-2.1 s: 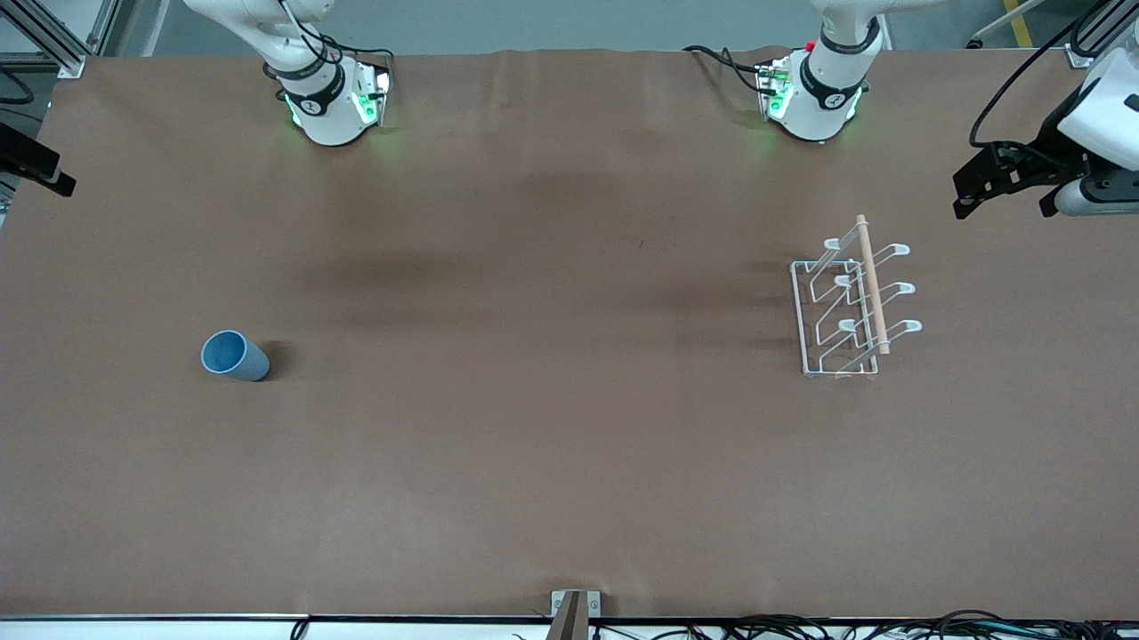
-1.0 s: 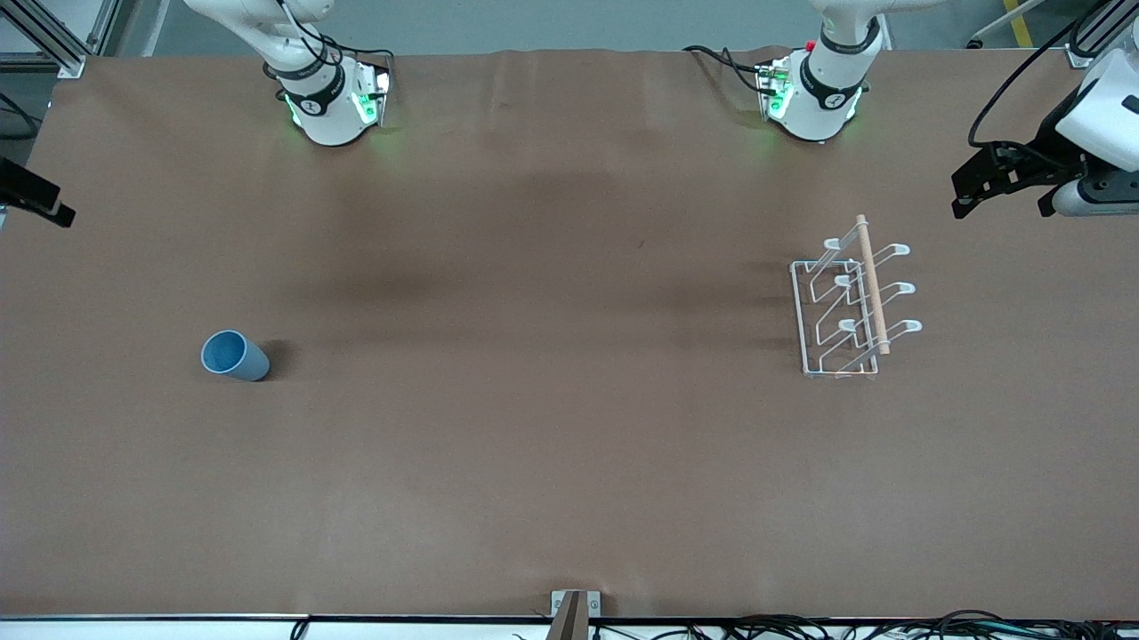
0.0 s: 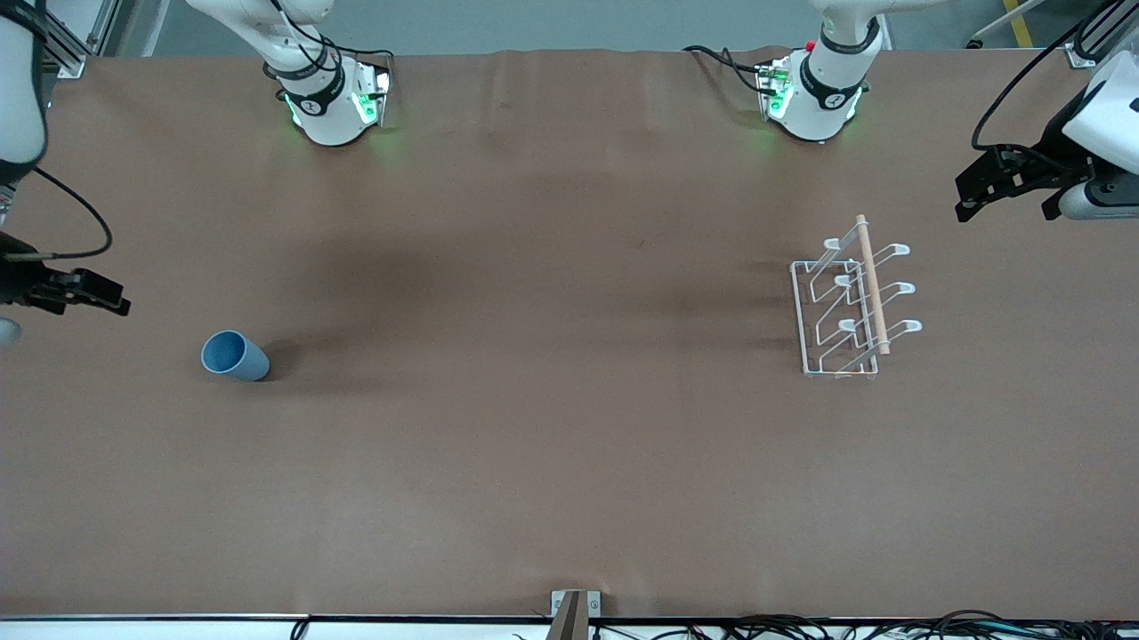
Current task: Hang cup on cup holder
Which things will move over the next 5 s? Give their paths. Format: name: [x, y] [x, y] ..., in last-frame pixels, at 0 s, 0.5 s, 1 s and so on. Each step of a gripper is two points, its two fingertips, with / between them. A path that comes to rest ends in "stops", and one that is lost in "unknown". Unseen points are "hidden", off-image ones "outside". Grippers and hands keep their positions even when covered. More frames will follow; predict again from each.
blue cup: [235, 356] [235, 356] [235, 356] [235, 356] [235, 356] [234, 355] [232, 351] [281, 327] [414, 267] [499, 213] [540, 193]
robot's left gripper: [963, 216]/[1043, 214] [962, 218]/[1041, 215] [954, 223]/[1032, 221] [954, 224]/[1032, 222] [953, 225]/[1031, 224] [951, 228]/[1028, 226] [950, 229]/[1027, 227] [955, 232]/[1033, 230] [926, 241]/[1000, 242] [783, 211]/[848, 233] [683, 144]/[737, 193]
robot's right gripper: [65, 309]/[125, 310] [130, 334]/[182, 336] [158, 345]/[206, 347] [171, 351]/[217, 354] [184, 353]/[227, 355] [205, 355]/[215, 356] [193, 352]/[195, 353] [251, 326]/[254, 326] [386, 270]/[388, 270] [471, 220]/[472, 219] [513, 201]/[514, 200]

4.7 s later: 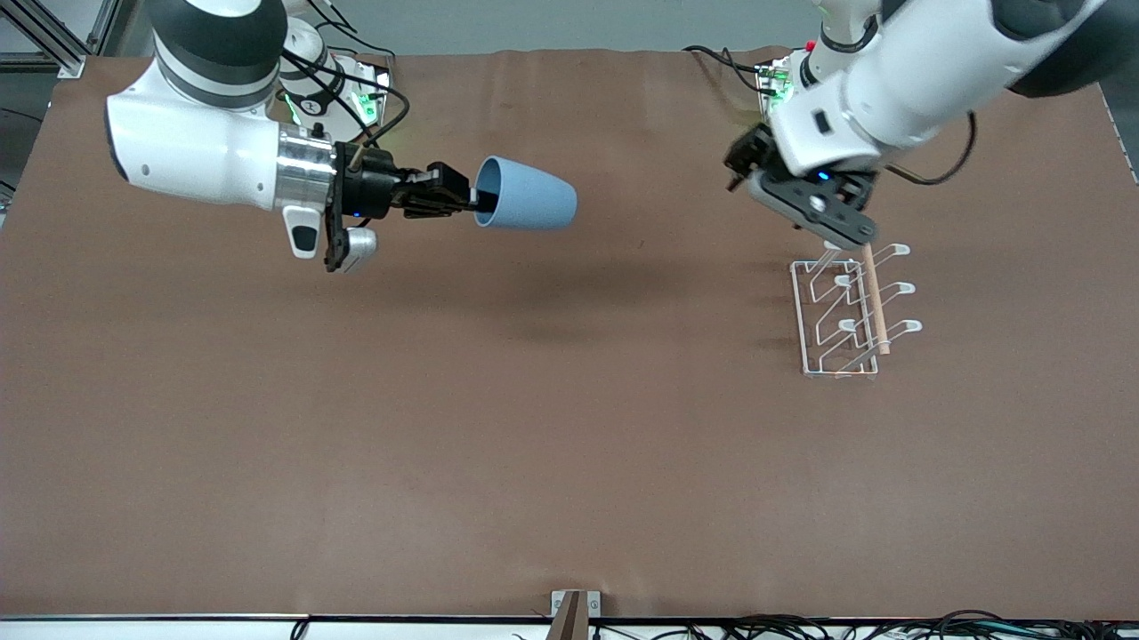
blue cup: [525, 196] [552, 190] [569, 183] [576, 175] [575, 172] [585, 178] [619, 199] [667, 222] [748, 250] [829, 279] [863, 297]
robot's left gripper: [730, 185]/[791, 220] [664, 122]/[707, 181] [604, 107]/[633, 170] [589, 132]/[610, 195] [576, 143]/[594, 204] [575, 161]/[589, 207] [595, 173]/[610, 219] [687, 211]/[705, 253] [813, 239]/[821, 284] [878, 269]/[880, 314] [889, 280]/[890, 323]
robot's right gripper: [496, 204]/[498, 203] [528, 203]/[530, 201] [543, 199]/[544, 197] [550, 193]/[551, 191] [553, 187]/[554, 184] [553, 188]/[554, 185] [547, 196]/[554, 181] [432, 260]/[457, 224] [244, 290]/[291, 264] [90, 265]/[158, 246] outside/[76, 223]

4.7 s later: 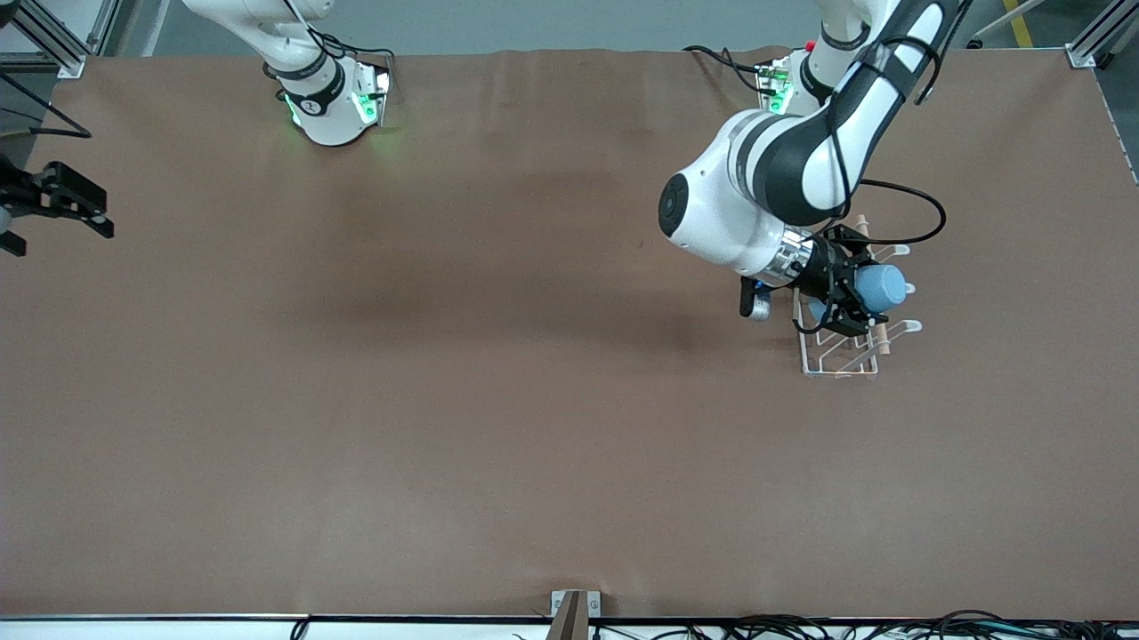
blue cup: [865, 292] [862, 301] [860, 310] [854, 319] [840, 328] stops
robot's left gripper: [886, 275]/[887, 320] [891, 286]/[892, 328] [897, 294]/[898, 336] [886, 301]/[886, 341] [881, 298]/[882, 351] [877, 265]/[899, 319] [851, 227]/[908, 268] [828, 245]/[899, 276] [829, 253]/[908, 272] [907, 245]/[988, 250] [910, 206]/[986, 206]
robot's right gripper: [28, 249]/[109, 232] outside/[83, 215] [18, 203]/[99, 204] [21, 186]/[101, 186] [22, 195]/[102, 195] [26, 205]/[104, 206] stops

